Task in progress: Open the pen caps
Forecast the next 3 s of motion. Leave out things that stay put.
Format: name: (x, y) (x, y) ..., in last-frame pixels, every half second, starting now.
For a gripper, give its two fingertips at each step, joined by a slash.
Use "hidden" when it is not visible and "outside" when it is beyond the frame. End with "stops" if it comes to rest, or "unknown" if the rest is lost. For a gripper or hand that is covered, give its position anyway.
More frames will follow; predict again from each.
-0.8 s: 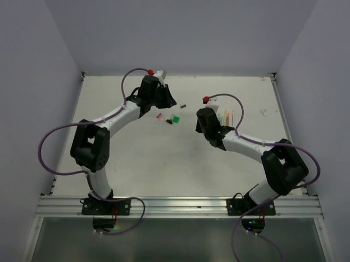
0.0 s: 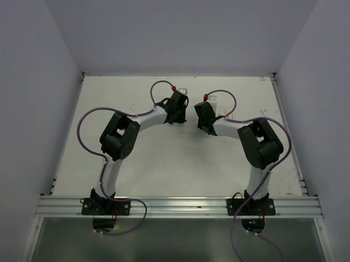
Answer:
robot's left gripper: (182, 120)/(183, 120) (180, 120)/(184, 120) (180, 116)/(185, 117) (142, 82)/(162, 81) (88, 106)/(111, 98) (80, 121)/(103, 112) (81, 122)/(104, 113)
robot's right gripper: (202, 123)/(206, 123) (201, 121)/(206, 122) (204, 109)/(216, 111) (232, 101)/(255, 106) (276, 117)/(302, 123) (272, 125)/(299, 131) (270, 122)/(296, 128)

